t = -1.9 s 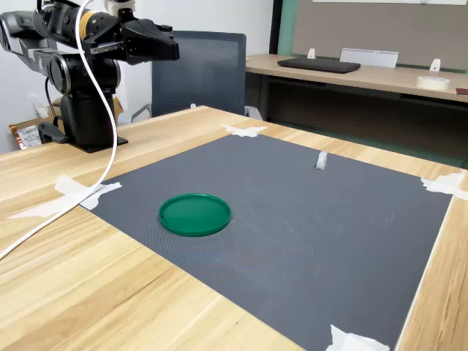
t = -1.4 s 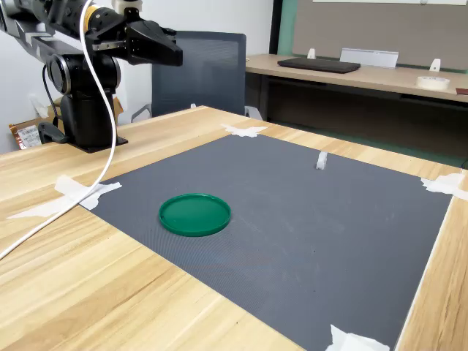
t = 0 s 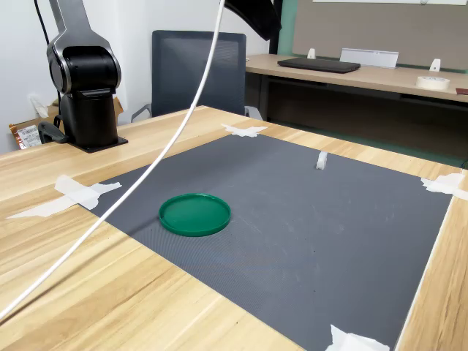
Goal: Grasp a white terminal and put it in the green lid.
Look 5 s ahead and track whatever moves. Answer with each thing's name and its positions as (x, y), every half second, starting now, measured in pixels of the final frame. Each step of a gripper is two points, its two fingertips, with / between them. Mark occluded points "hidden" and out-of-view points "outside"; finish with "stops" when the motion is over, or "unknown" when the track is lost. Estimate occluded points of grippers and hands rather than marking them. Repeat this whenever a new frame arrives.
white terminal block: (322, 160) (322, 160) (322, 160) (322, 160) (322, 160) (322, 160) (322, 160) (322, 160) (325, 151) (344, 107) (362, 64)
gripper: (271, 39)/(271, 39) (263, 65)/(270, 69) (278, 69)/(298, 68) (279, 78)/(304, 79) (305, 71)/(340, 71) (309, 107)/(347, 113) (311, 130)/(346, 137) (307, 144)/(339, 154) (308, 155)/(335, 164) (327, 152)/(332, 153) (362, 69)/(368, 69)

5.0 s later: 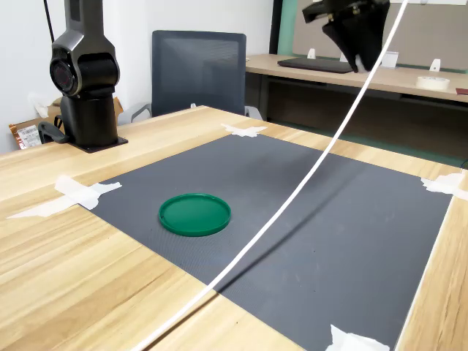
white terminal block: (362, 64) (276, 68) (218, 108) (188, 137) hidden (175, 203) stops
gripper: (362, 69)/(368, 69) (285, 59)/(289, 59) (194, 124)/(194, 126) (186, 163)/(186, 167) (183, 188)/(184, 193) (181, 193)/(184, 206) (218, 166)/(220, 179) (263, 42)/(262, 42) outside (155, 4)/(155, 4) (145, 46)/(144, 46)

